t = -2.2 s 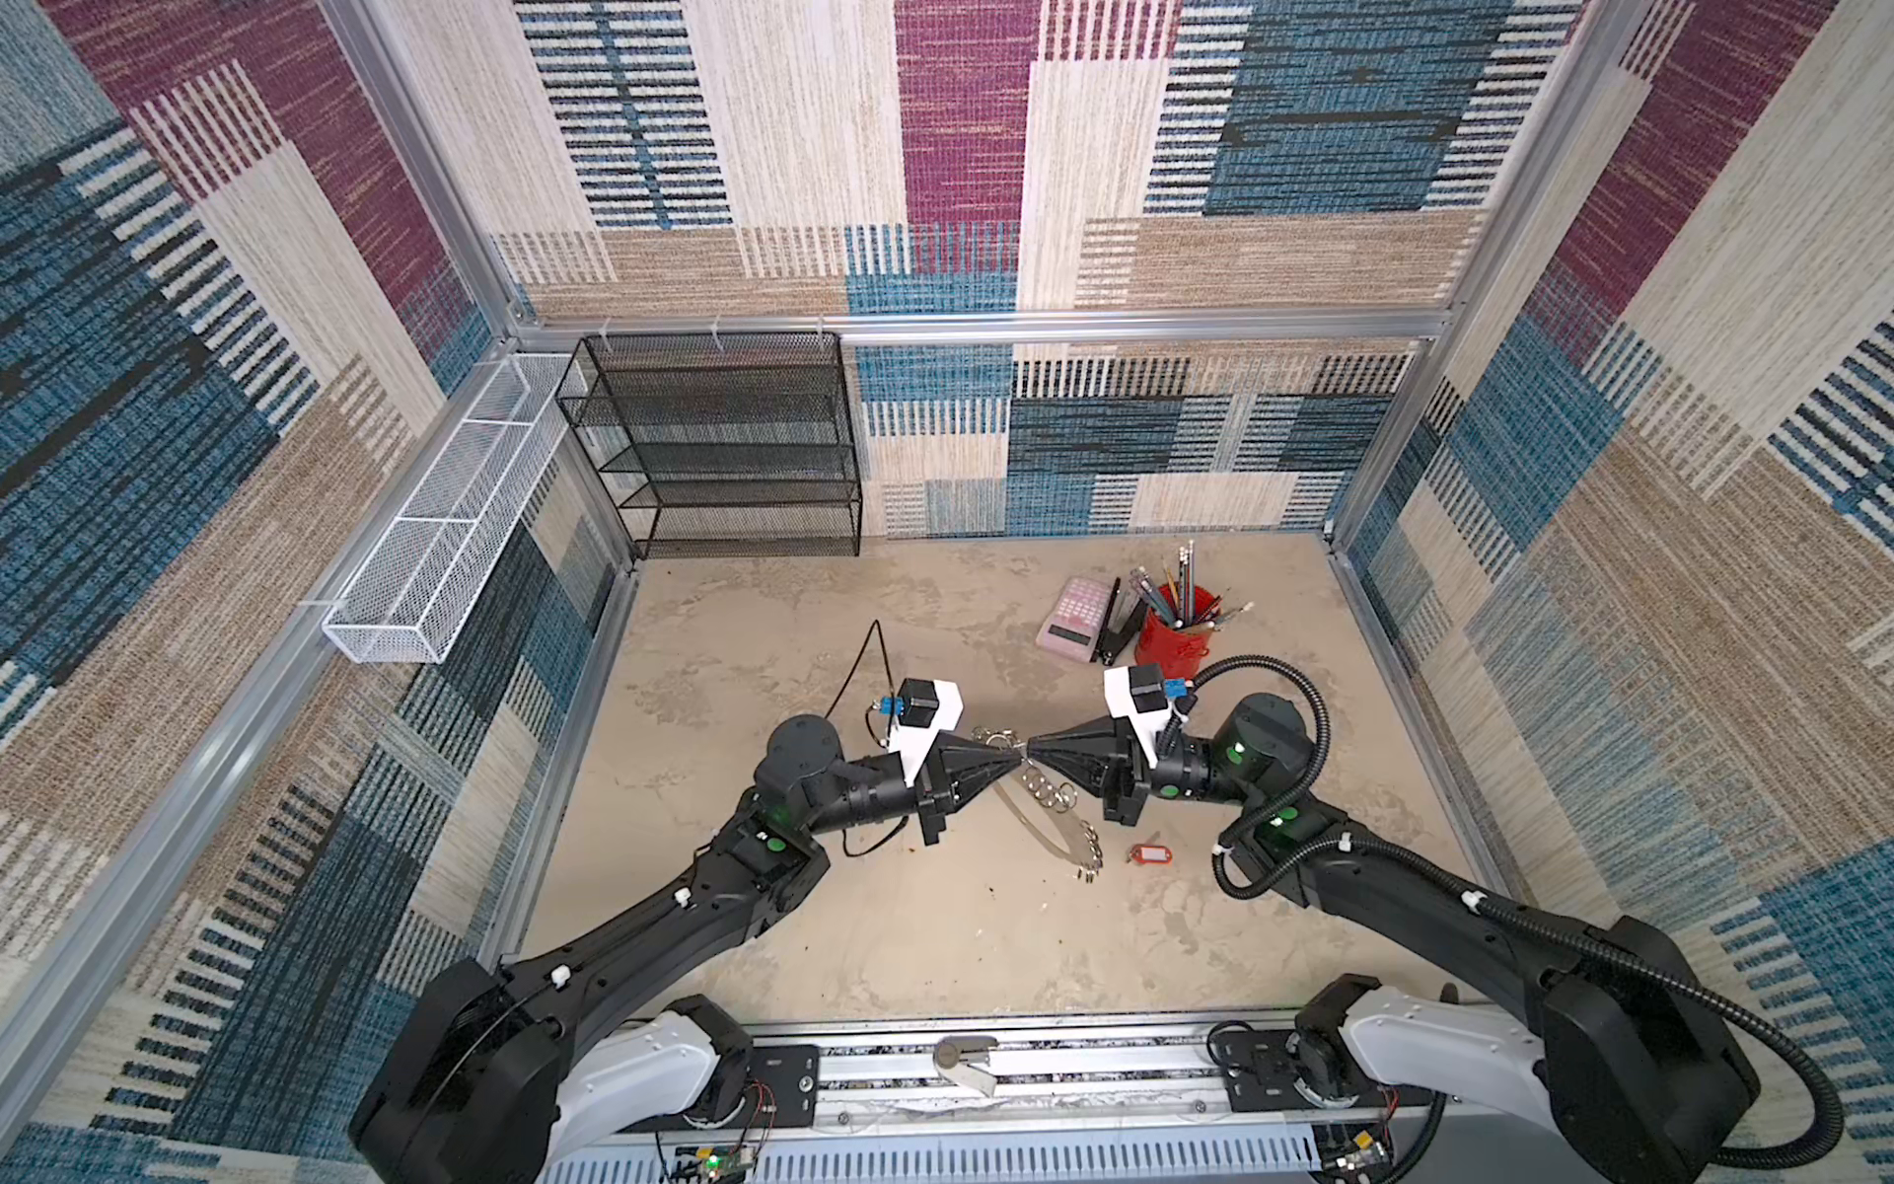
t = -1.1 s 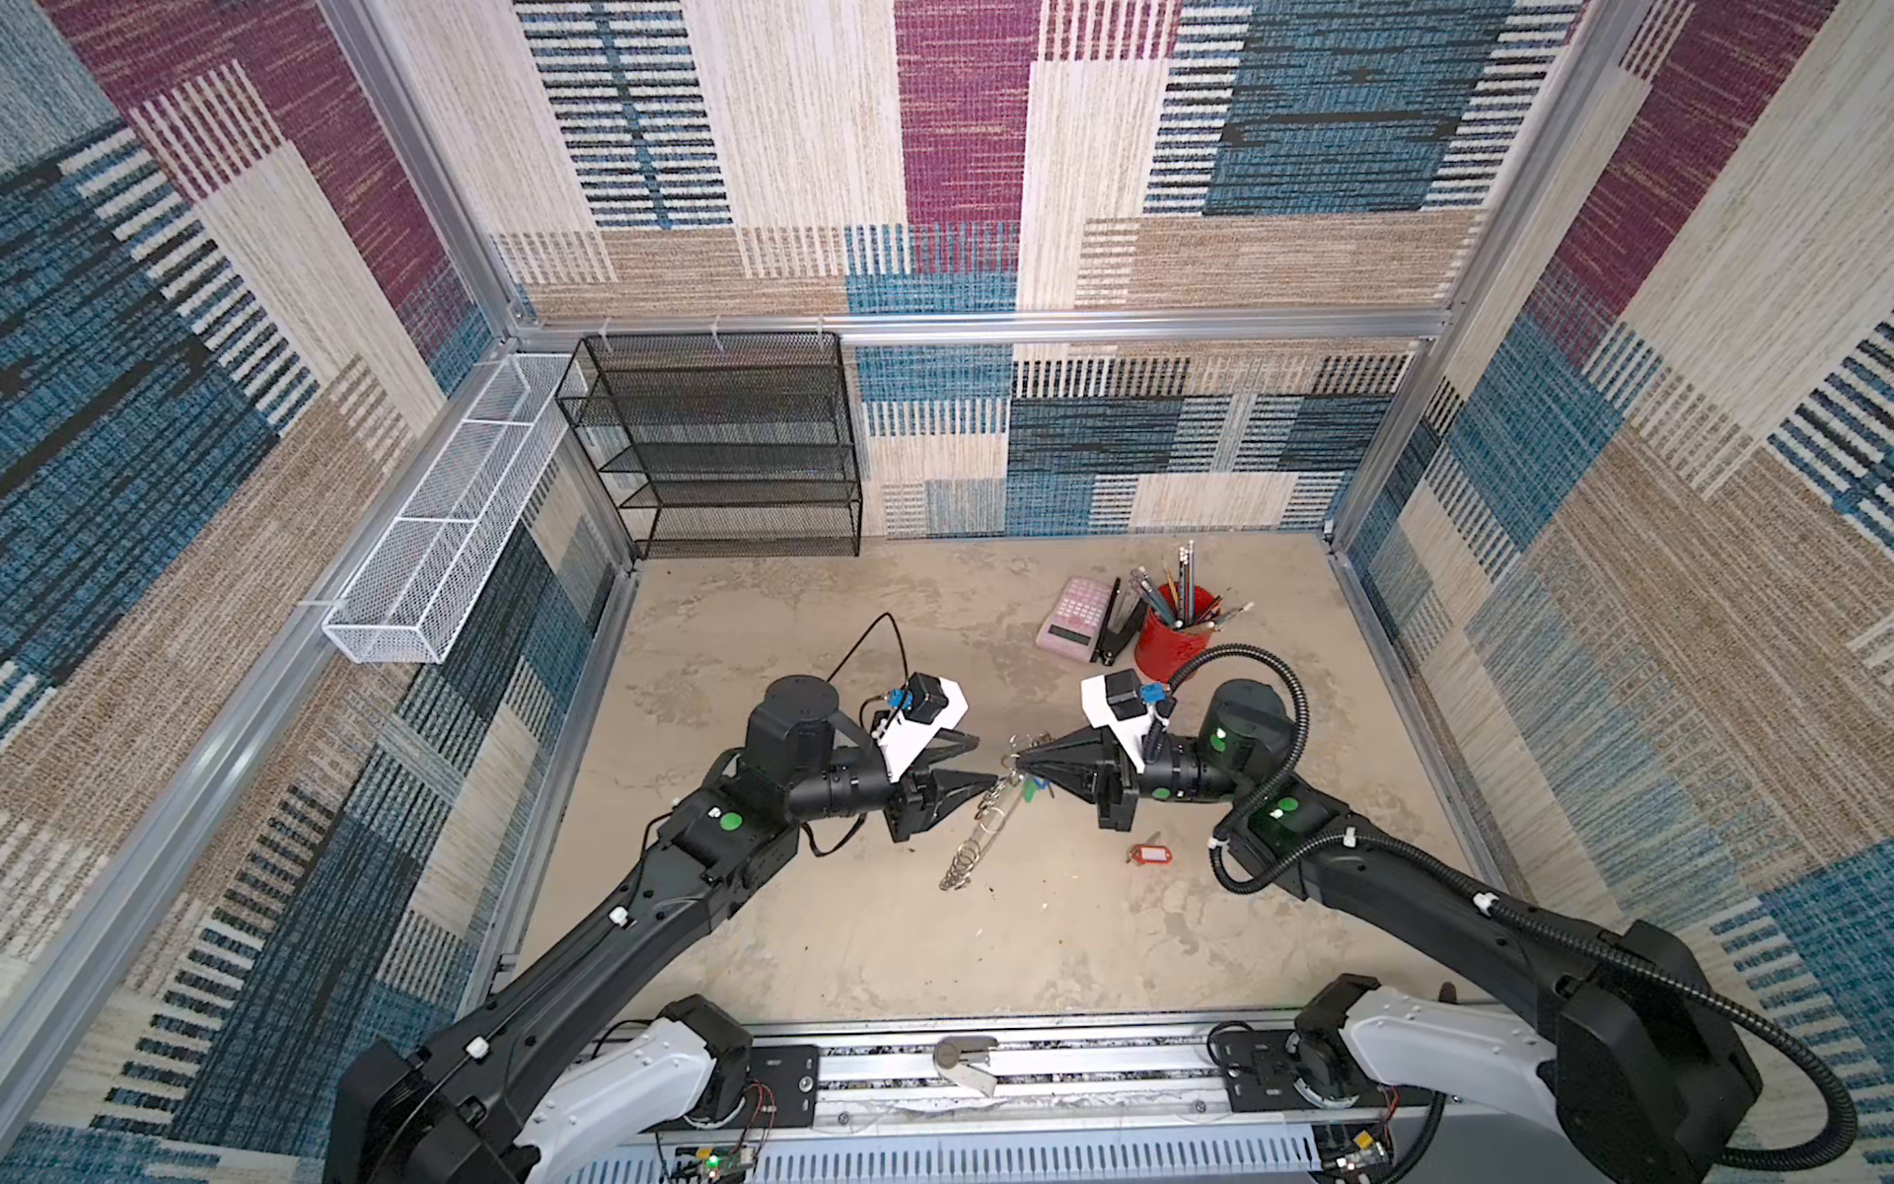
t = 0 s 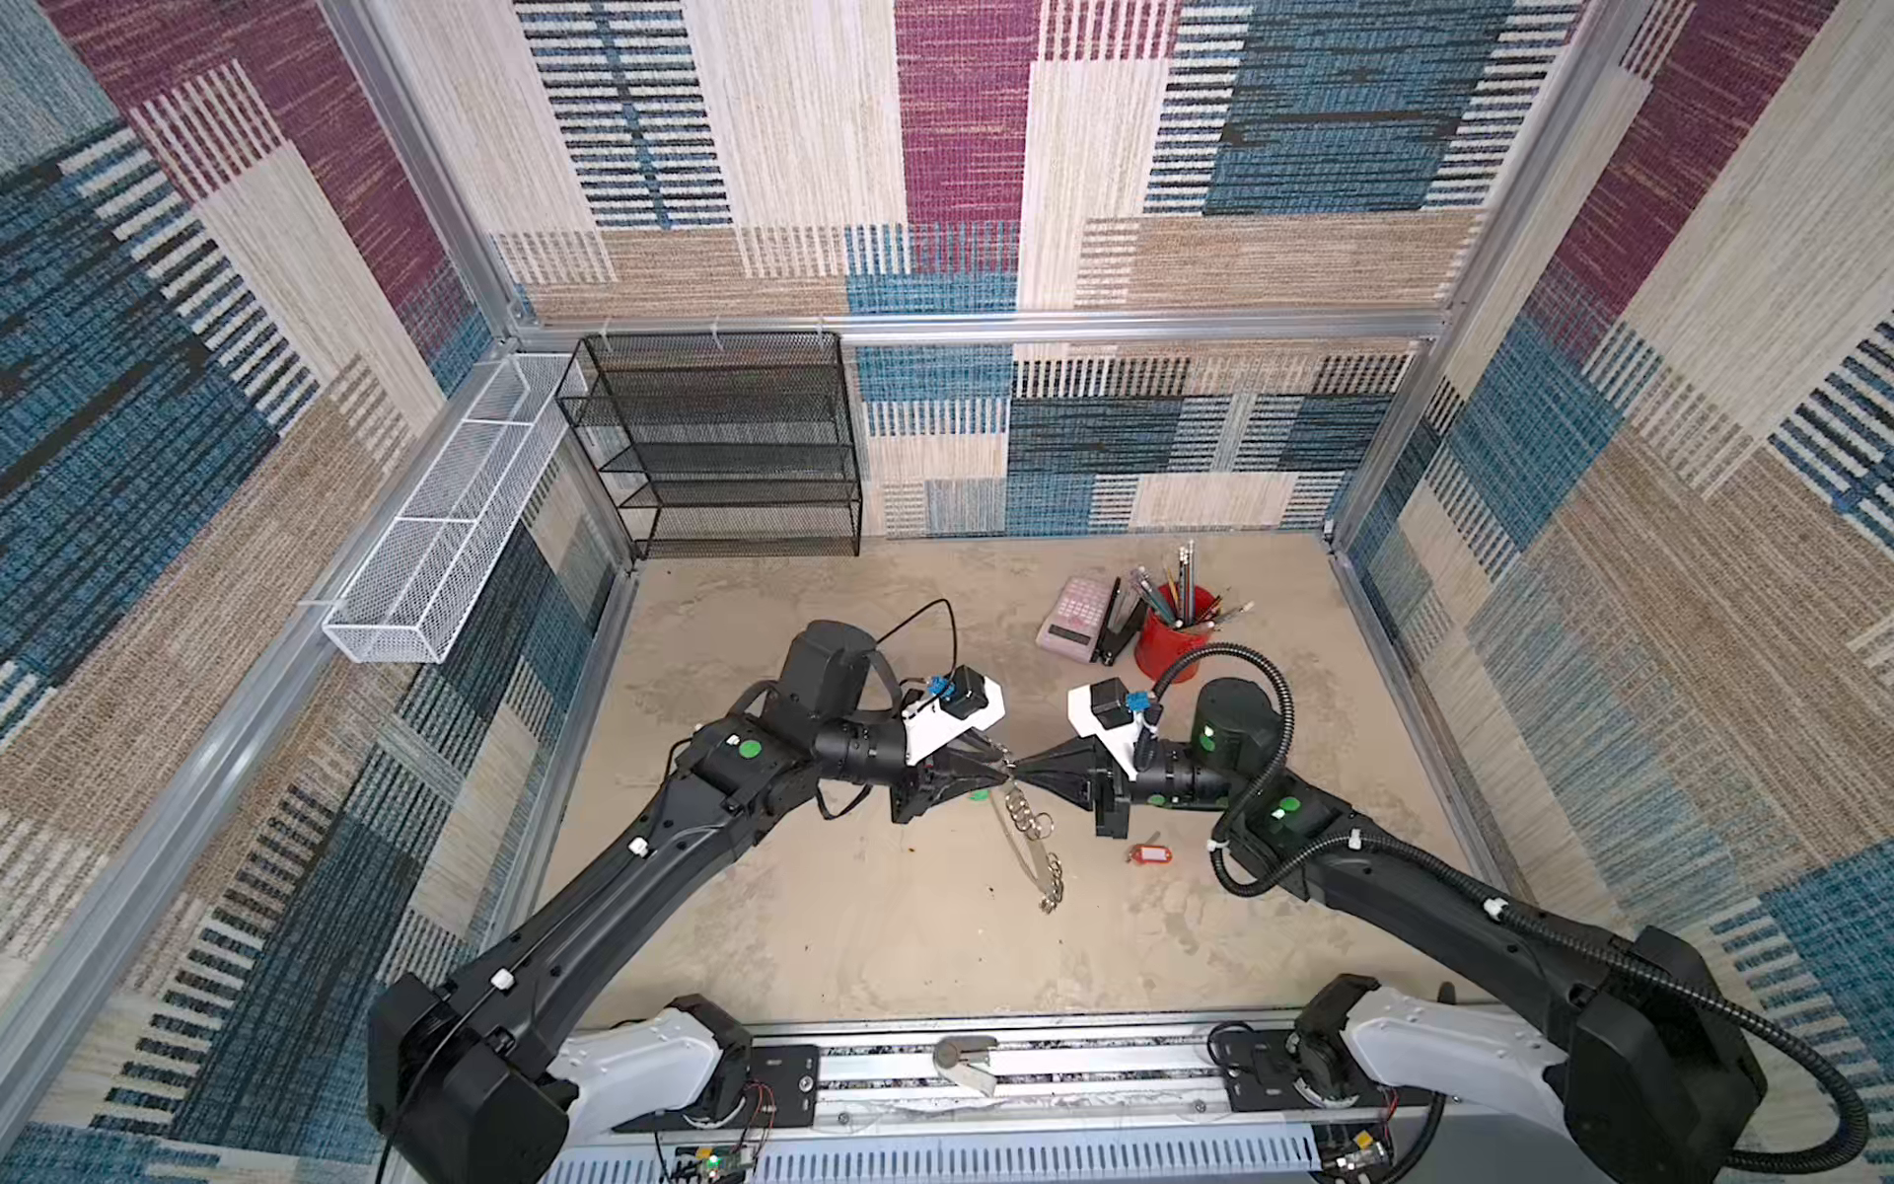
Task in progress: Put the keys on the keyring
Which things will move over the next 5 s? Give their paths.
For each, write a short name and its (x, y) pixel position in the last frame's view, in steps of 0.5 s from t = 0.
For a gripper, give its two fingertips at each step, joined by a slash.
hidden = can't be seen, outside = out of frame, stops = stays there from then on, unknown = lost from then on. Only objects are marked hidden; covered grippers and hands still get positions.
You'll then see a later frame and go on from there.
large metal keyring with small rings: (1024, 832) (1025, 833) (1017, 835) (1013, 826) (1018, 802) (1029, 777) (1026, 770) (1024, 776) (1025, 778) (1028, 786) (1033, 793)
key with green tag: (983, 790) (986, 791) (995, 789) (1006, 782) (1022, 763) (1040, 748) (1044, 744) (1042, 749) (1039, 743) (1031, 750) (1021, 758)
left gripper: (1003, 755)/(1009, 776) (1007, 762)/(1009, 774) (1010, 764)/(1010, 773) (1015, 757)/(1015, 765) (1024, 738)/(1024, 744) (1036, 715)/(1036, 721) (1039, 711)/(1039, 717) (1038, 715)/(1038, 721) (1034, 722)/(1034, 728) stops
right gripper: (1012, 767)/(1012, 773) (1012, 767)/(1012, 773) (1016, 751)/(1016, 771) (1036, 725)/(1034, 759) (1061, 723)/(1055, 743) (1046, 738)/(1039, 765) (1054, 726)/(1040, 755) (1059, 710)/(1048, 738) (1066, 701)/(1051, 730) (1058, 703)/(1048, 730) (1036, 728)/(1036, 737)

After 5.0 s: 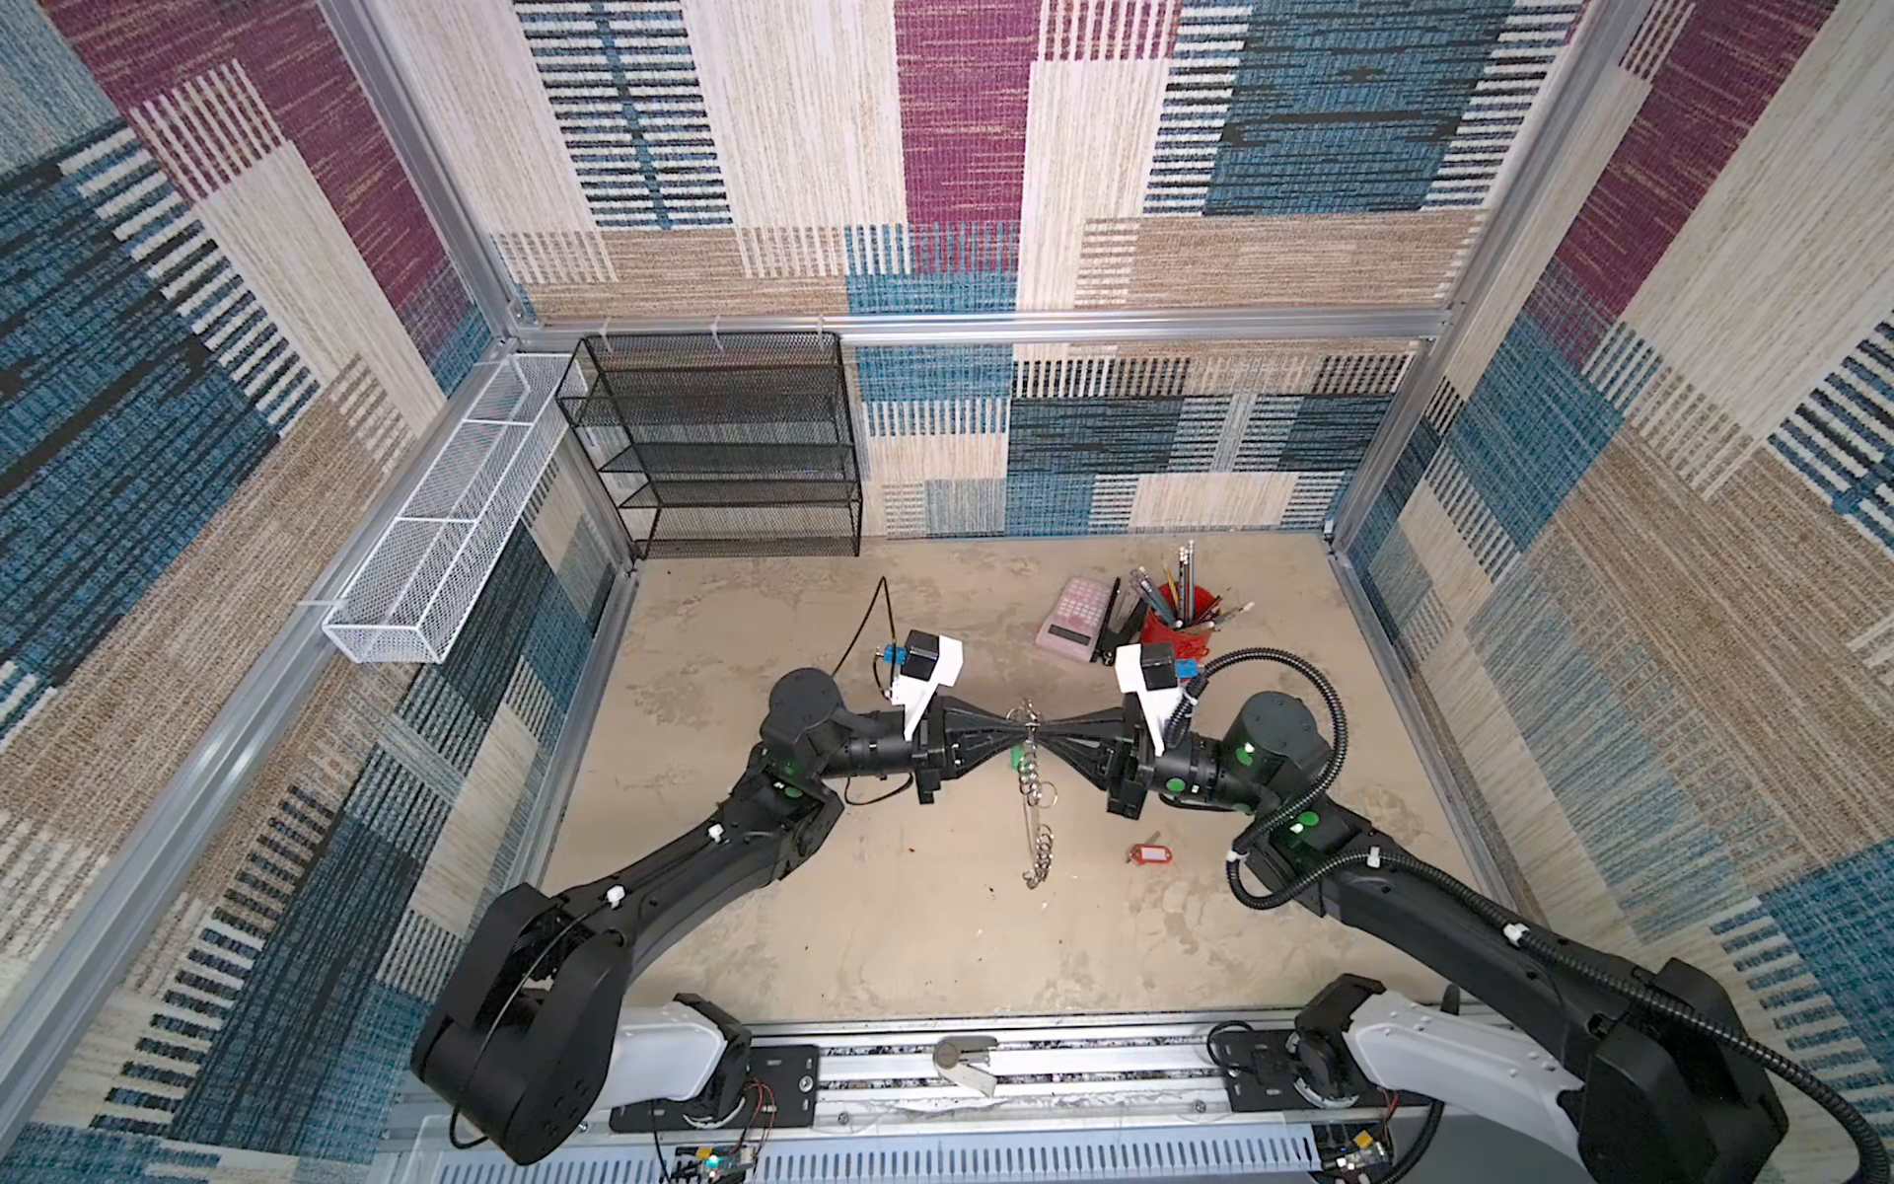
large metal keyring with small rings: (1033, 793) (1036, 802) (1039, 802) (1028, 811) (1022, 813) (1018, 812) (1019, 812) (1030, 816) (1013, 823) (988, 823) (982, 834)
key with green tag: (1021, 758) (1012, 760) (1009, 758) (1018, 766) (1023, 770) (1025, 770) (1025, 770) (1017, 771) (1006, 781) (977, 793) (951, 803)
left gripper: (1027, 728)/(1027, 734) (1022, 731)/(1023, 741) (1009, 710)/(1018, 749) (1013, 723)/(1022, 757) (1018, 733)/(1025, 759) (1023, 740)/(1026, 757) (1027, 747)/(1027, 755) (1026, 751)/(1026, 760) (1016, 762)/(1016, 768) (988, 770)/(988, 776) (980, 774)/(980, 780)
right gripper: (1036, 728)/(1036, 737) (1030, 734)/(1030, 740) (1030, 737)/(1030, 743) (1030, 739)/(1030, 745) (1030, 741)/(1030, 747) (1030, 742)/(1030, 748) (1030, 743)/(1030, 749) (1035, 733)/(1032, 752) (1064, 700)/(1055, 755) (1116, 719)/(1139, 770) (1132, 838)/(1142, 860)

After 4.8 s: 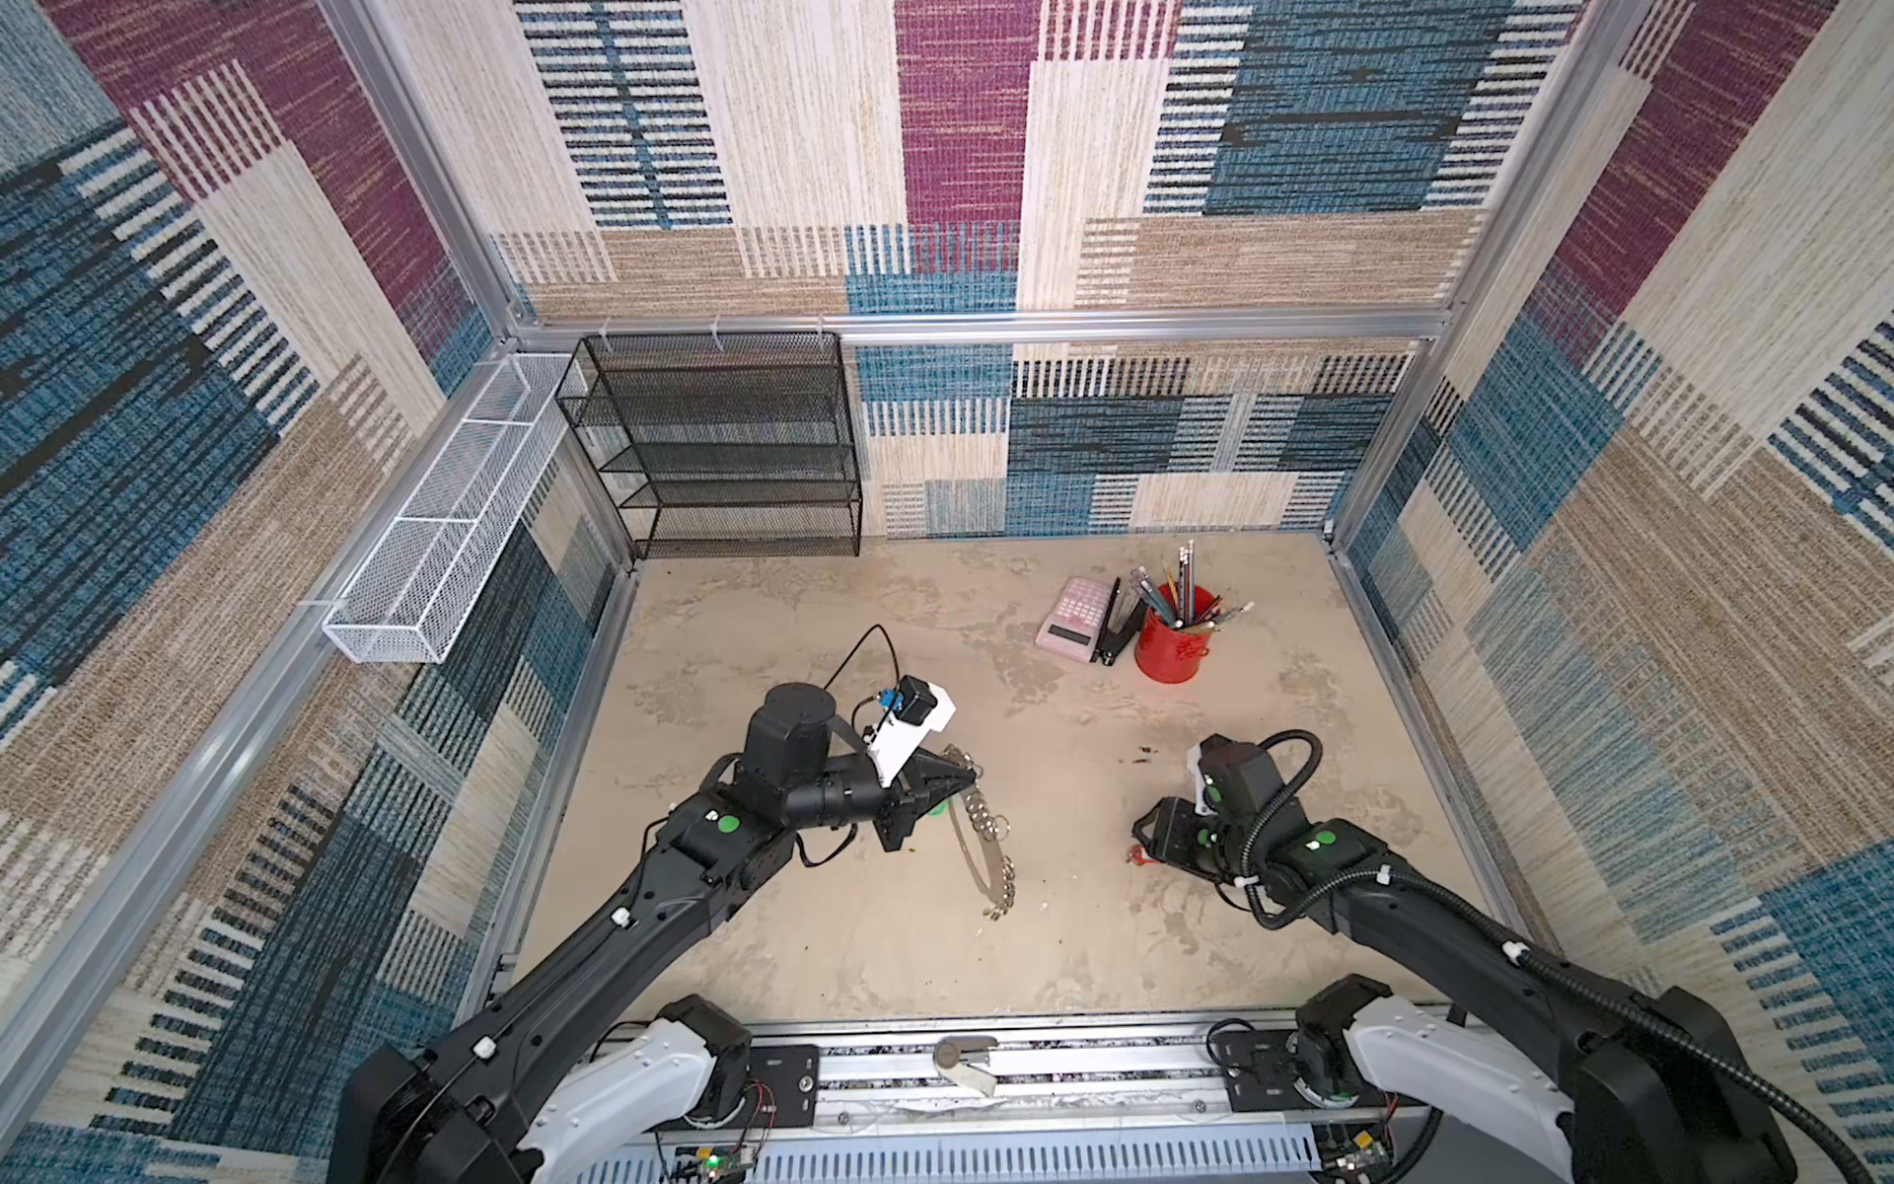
key with red tag: (1148, 852) hidden hidden hidden hidden (1071, 802) hidden hidden hidden hidden hidden
right gripper: (1136, 826)/(1145, 852) (1125, 855)/(1136, 870) (1122, 852)/(1133, 867) (1086, 823)/(1096, 838) (1065, 801)/(1074, 818) (1065, 792)/(1074, 812) (1056, 828)/(1065, 847) (1049, 840)/(1058, 858) (1045, 838)/(1054, 856) (1043, 831)/(1055, 854) (1040, 822)/(1058, 851)

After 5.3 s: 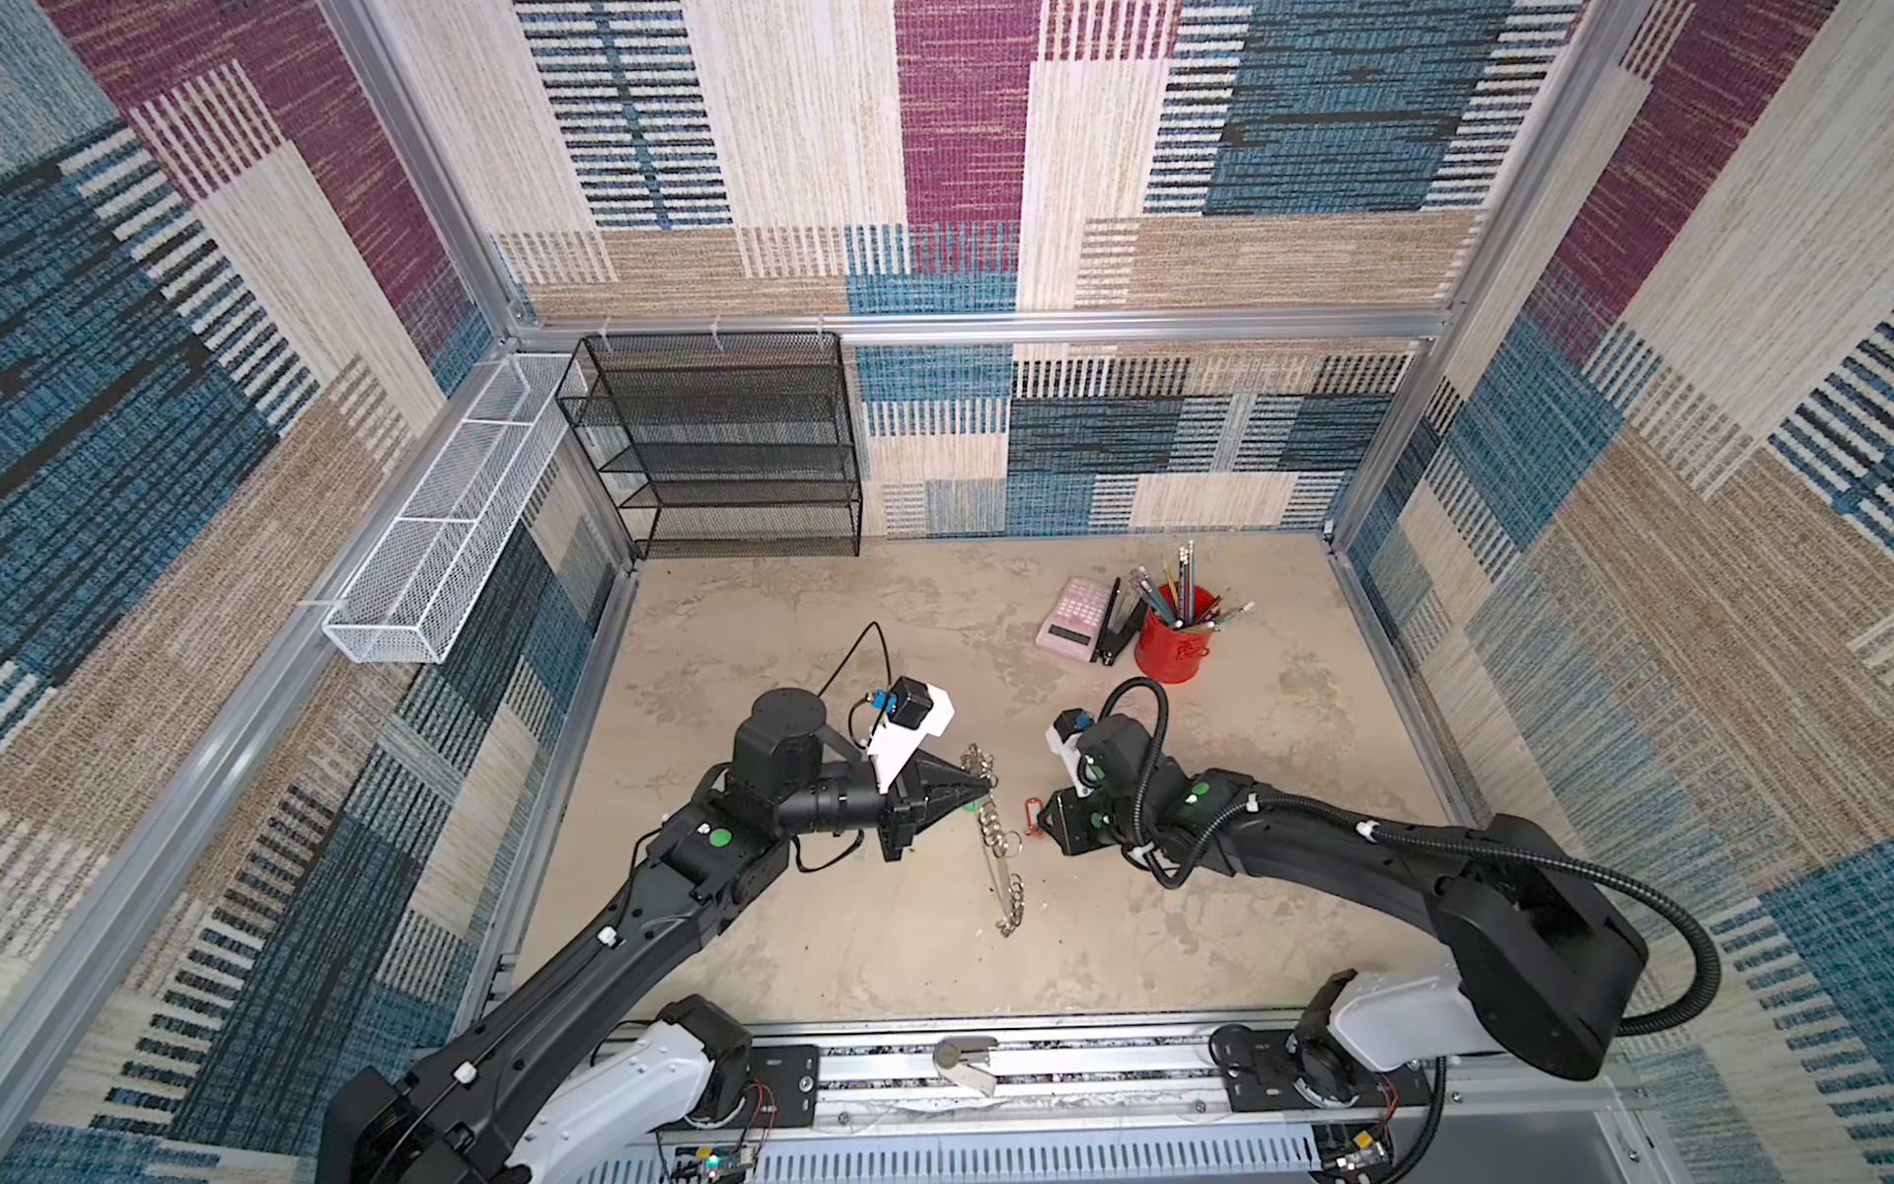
right gripper: (1039, 817)/(1060, 850) (1036, 819)/(1054, 854) (1021, 810)/(1041, 845) (1016, 796)/(1044, 829) (1006, 812)/(1040, 838) (994, 796)/(1032, 822) (991, 797)/(1027, 819) (1027, 816)/(1052, 839) (1044, 825)/(1070, 849) (1030, 831)/(1062, 862) (1025, 833)/(1058, 866)

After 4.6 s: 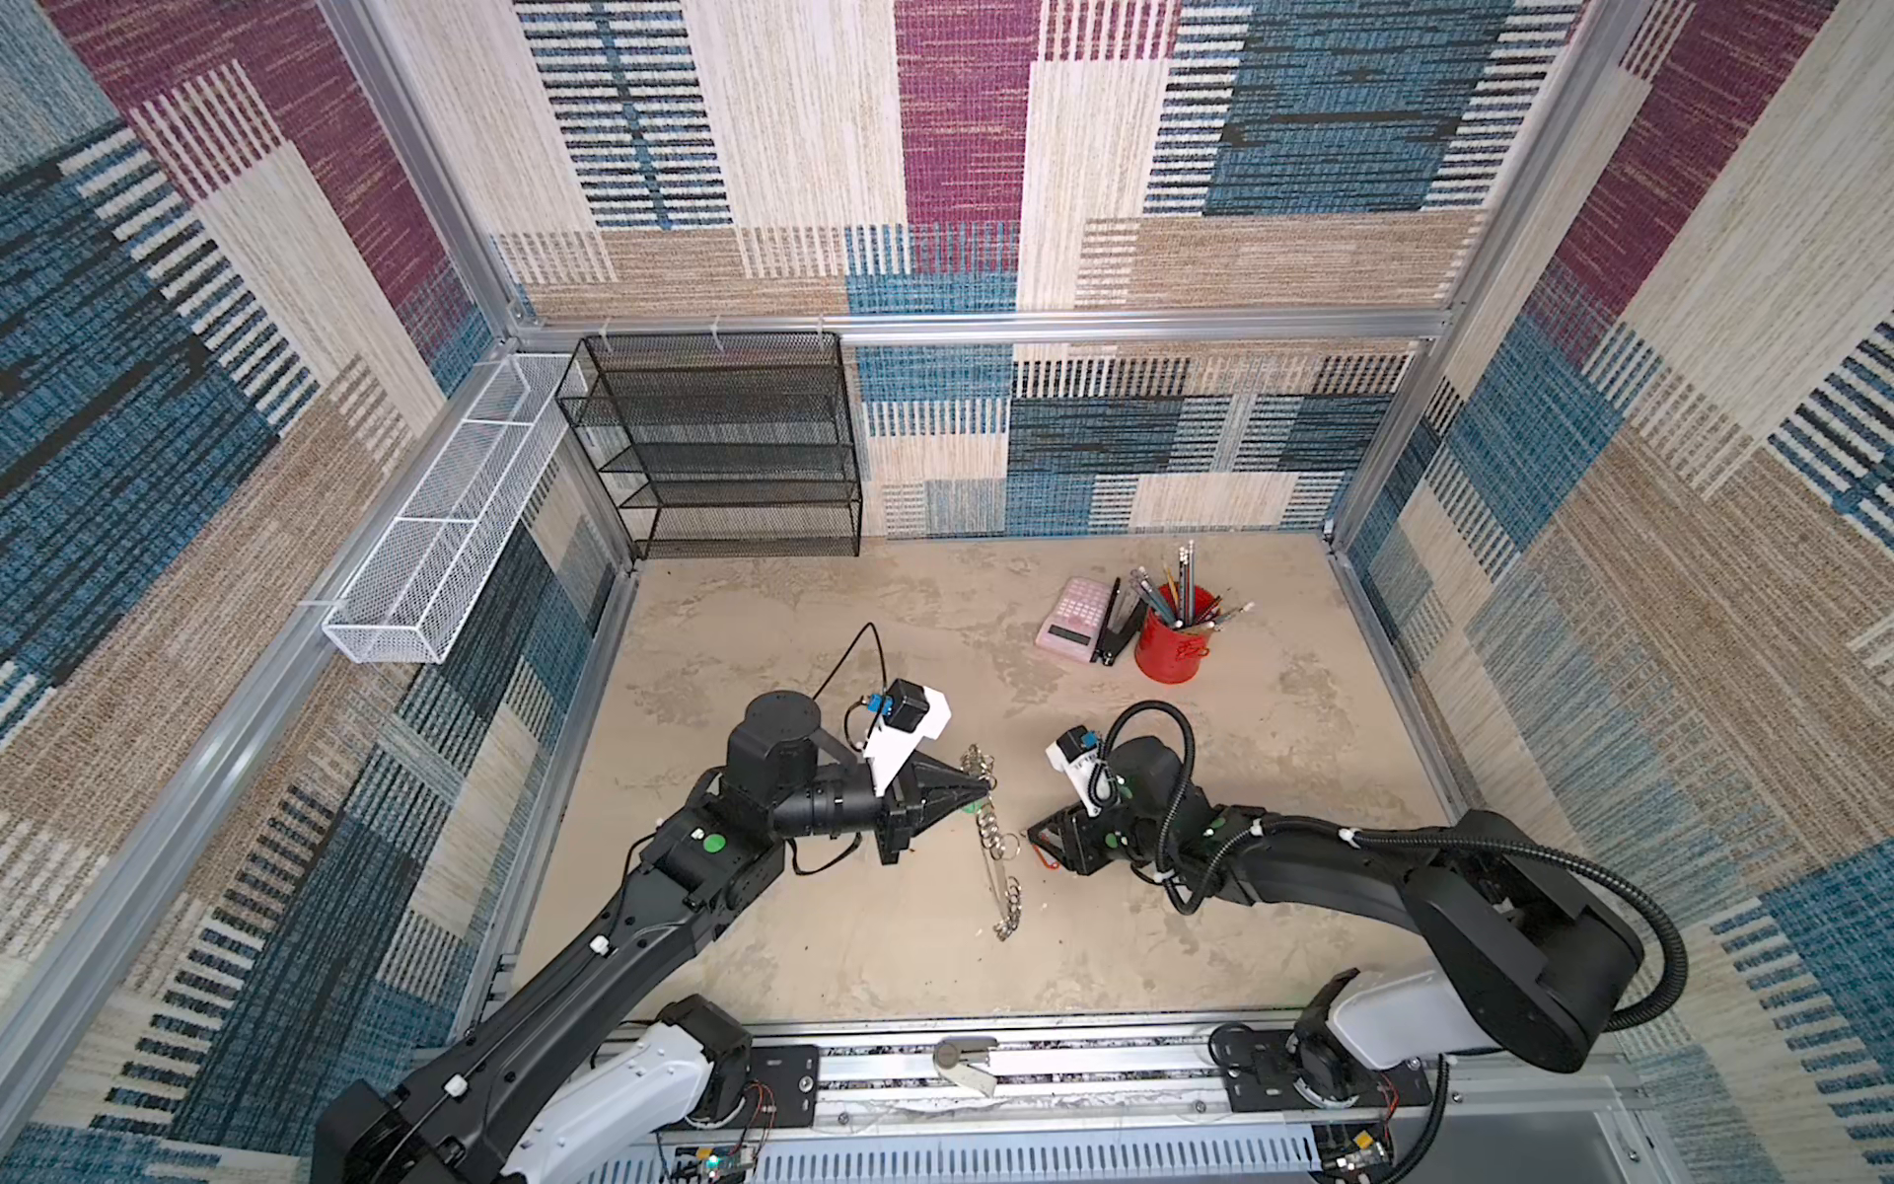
key with red tag: (1042, 850) (1042, 850) (1042, 850) (1036, 821) (1043, 781) (1044, 782) (1038, 791) (1035, 794) (1030, 796) stops
right gripper: (1027, 832)/(1060, 864) (1025, 834)/(1057, 866) (1028, 833)/(1052, 861) (1035, 811)/(1045, 825) (1047, 777)/(1048, 785) (1051, 772)/(1051, 781) (1046, 782)/(1046, 788) (1041, 784)/(1041, 790) (1036, 784)/(1036, 790) stops

